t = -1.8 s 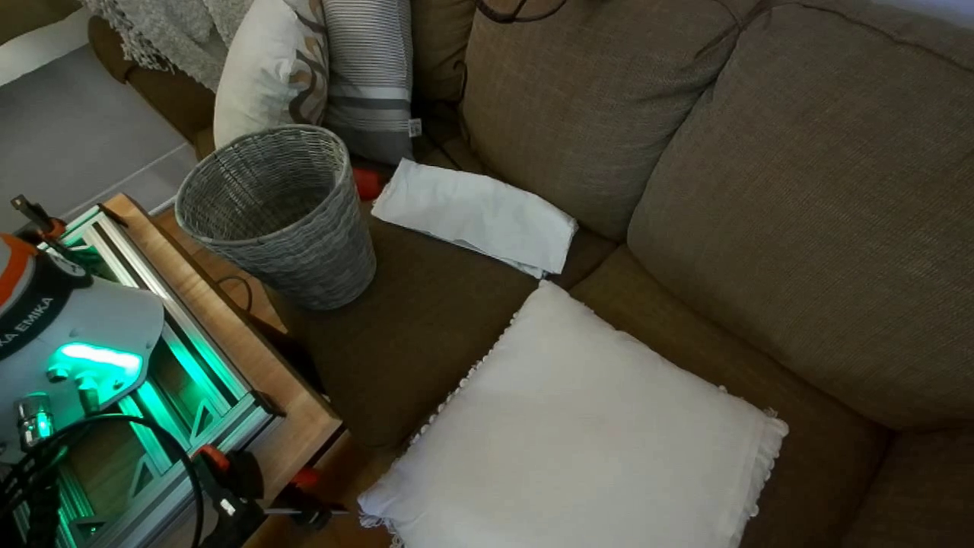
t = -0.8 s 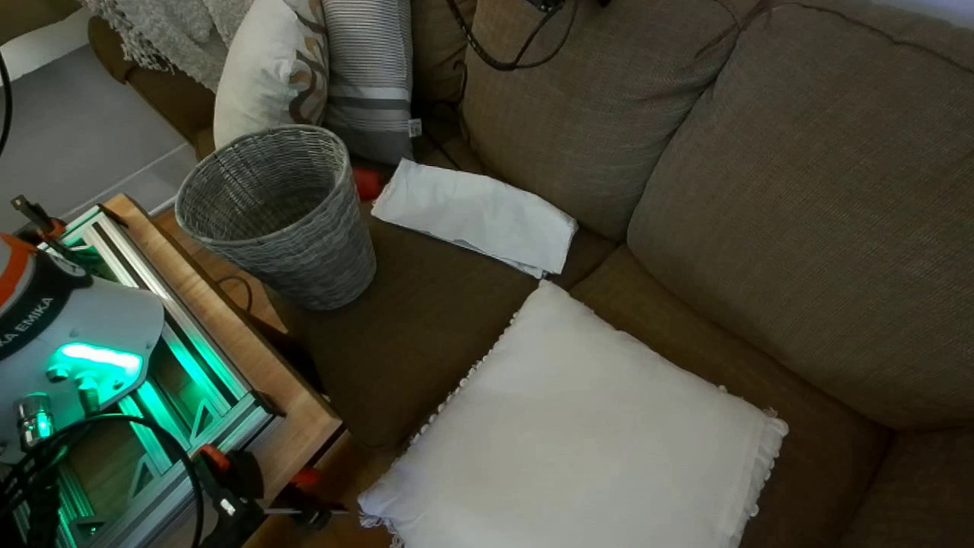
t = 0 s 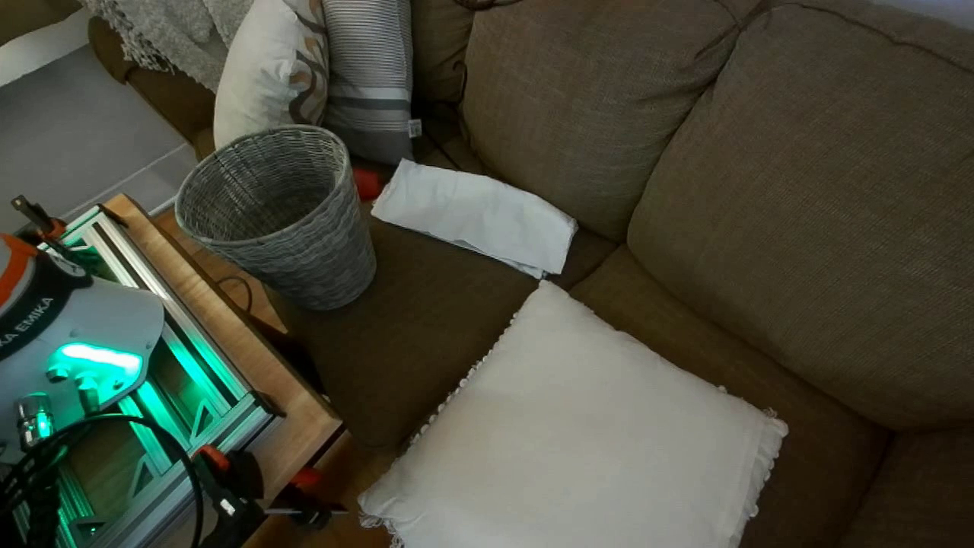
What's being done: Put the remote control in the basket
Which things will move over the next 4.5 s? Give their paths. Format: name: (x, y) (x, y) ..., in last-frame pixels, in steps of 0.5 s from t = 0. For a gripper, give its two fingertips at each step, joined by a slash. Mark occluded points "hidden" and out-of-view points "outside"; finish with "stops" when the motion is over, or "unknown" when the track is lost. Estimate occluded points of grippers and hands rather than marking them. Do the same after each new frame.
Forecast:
black remote control: hidden hidden hidden hidden hidden hidden hidden (234, 46) (249, 113) (247, 145)
robot gripper: outside outside outside outside outside outside outside (182, 61)/(195, 37) (201, 126)/(213, 99) (199, 152)/(213, 126)

